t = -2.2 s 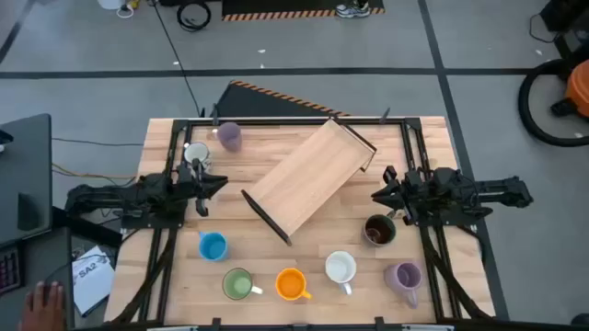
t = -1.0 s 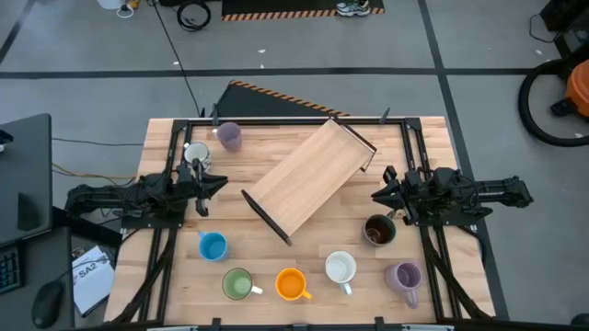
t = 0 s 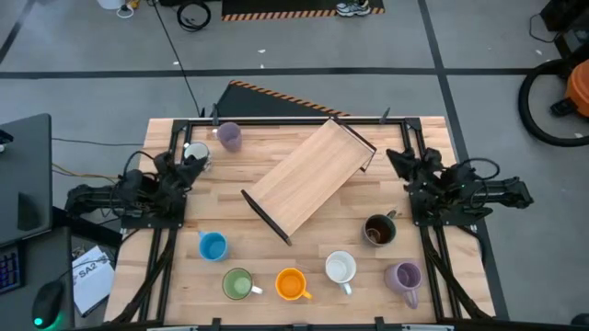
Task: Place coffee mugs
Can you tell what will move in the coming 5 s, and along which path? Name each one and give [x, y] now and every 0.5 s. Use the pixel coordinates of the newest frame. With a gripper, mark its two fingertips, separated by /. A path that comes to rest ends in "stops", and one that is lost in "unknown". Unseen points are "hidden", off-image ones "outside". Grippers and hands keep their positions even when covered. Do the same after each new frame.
robot's left gripper: [207, 158]/[206, 159] [189, 143]/[187, 144] [207, 142]/[206, 143] [220, 140]/[221, 143] [223, 141]/[225, 146] [230, 145]/[232, 149] stops
robot's right gripper: [387, 150]/[387, 149] [391, 145]/[390, 144] [389, 141]/[388, 140] [367, 151]/[367, 149] [357, 161]/[358, 156] [357, 185]/[358, 177] [361, 203]/[362, 194] [374, 210]/[373, 200] [377, 223]/[378, 213] [379, 234]/[380, 224] [367, 238]/[374, 228]

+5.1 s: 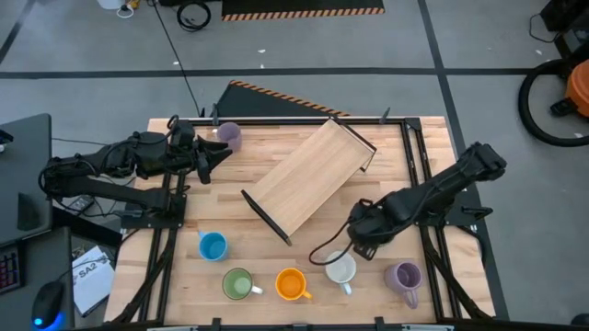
dark gray mug with coffee: [379, 230] [379, 230] [380, 229] [381, 220] [380, 207] [367, 185] [354, 163] [346, 152] [344, 151] [342, 147] [341, 144]
robot's left gripper: [230, 145]/[233, 151] [230, 146]/[234, 152] [230, 146]/[234, 152] [230, 146]/[233, 152] [230, 146]/[233, 152] [230, 148]/[234, 152] [233, 149]/[236, 152] [237, 151]/[241, 155] [238, 153]/[241, 157] stops
robot's right gripper: [366, 241]/[373, 230] [362, 244]/[369, 234] [365, 241]/[371, 234] [375, 240]/[377, 237] [390, 227]/[389, 224] [378, 211]/[377, 208] [365, 175]/[364, 172] [355, 163]/[353, 161] [351, 163]/[348, 158] [351, 157]/[347, 144] [355, 157]/[352, 142]

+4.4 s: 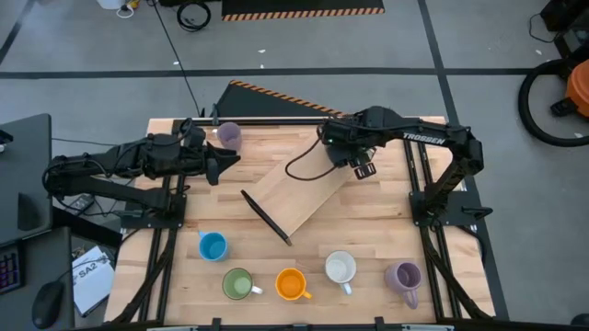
dark gray mug with coffee: [342, 147] [342, 145] [341, 144] [341, 144] [341, 144] [340, 143] [339, 139] [338, 135] [338, 131] stops
robot's left gripper: [238, 153]/[241, 157] [239, 155]/[242, 160] [239, 155]/[242, 160] [239, 155]/[242, 160] [239, 155]/[242, 160] [239, 155]/[242, 160] [239, 155]/[242, 160] [239, 155]/[242, 160] [237, 148]/[241, 152] [267, 135]/[272, 138] [289, 132]/[295, 136]
robot's right gripper: [351, 158]/[346, 147] [355, 156]/[351, 142] [363, 149]/[364, 134] [361, 156]/[368, 143] [350, 169]/[362, 152] [343, 169]/[358, 154] [337, 165]/[354, 152] [338, 154]/[356, 144] [339, 147]/[358, 139] [336, 149]/[354, 138] [336, 151]/[353, 140]

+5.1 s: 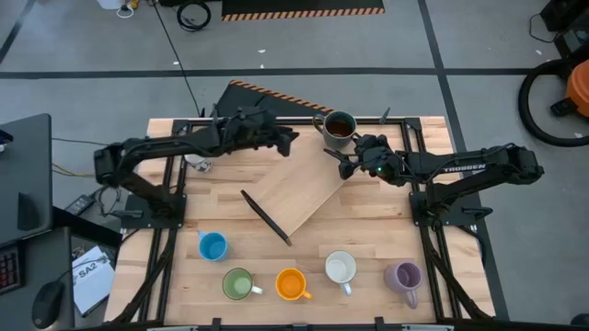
robot's left gripper: [295, 130]/[300, 134] [309, 115]/[314, 121] [308, 111]/[313, 117] [311, 115]/[316, 122] [311, 109]/[316, 116] [311, 110]/[316, 116] [312, 106]/[317, 113] [312, 106]/[317, 113] [308, 107]/[313, 114] [302, 116]/[306, 124] [292, 125]/[293, 133]
robot's right gripper: [336, 151]/[353, 140] [336, 153]/[353, 143] [334, 155]/[351, 145] [333, 157]/[349, 147] [333, 155]/[349, 146] [337, 150]/[354, 141] [333, 145]/[350, 136] [333, 141]/[350, 132] [335, 145]/[352, 135] [334, 168]/[347, 153] [335, 212]/[343, 193]

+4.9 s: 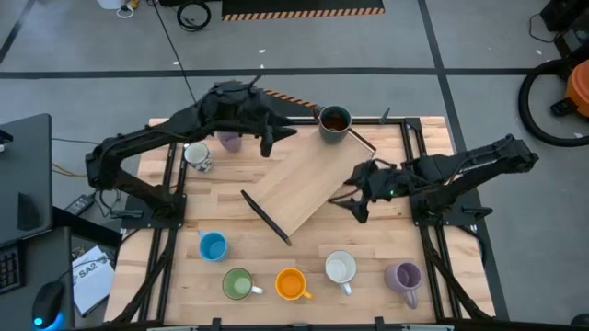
light blue mug with white interior: [341, 268] [341, 268] [341, 268] [341, 268] [342, 264] [344, 258] [353, 227] [347, 194] [346, 171] [350, 154] [362, 156]
robot's left gripper: [294, 123]/[296, 131] [277, 130]/[278, 138] [270, 139]/[269, 147] [269, 141]/[267, 149] [268, 142]/[267, 150] [268, 138]/[267, 147] [267, 137]/[267, 145] [268, 134]/[268, 142] [267, 130]/[268, 138] stops
robot's right gripper: [336, 204]/[344, 185] [331, 249]/[339, 227] [327, 288]/[335, 265] [330, 288]/[338, 267] [334, 284]/[338, 274] [344, 272]/[344, 269] [354, 241]/[354, 239] [354, 203]/[355, 201] [355, 171]/[356, 169] [358, 160]/[358, 158] [373, 163]/[373, 161]

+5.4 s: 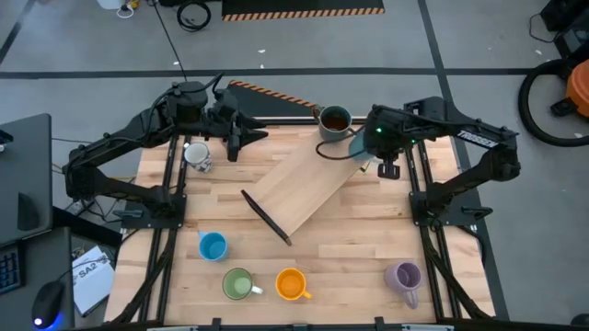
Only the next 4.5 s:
robot's right gripper: [374, 155]/[374, 153] [373, 156]/[373, 154] [368, 154]/[368, 152] [368, 157]/[368, 154] [368, 159]/[369, 150] [363, 159]/[366, 150] [354, 150]/[359, 140] [351, 146]/[357, 136] [352, 146]/[359, 134] [352, 138]/[362, 123]

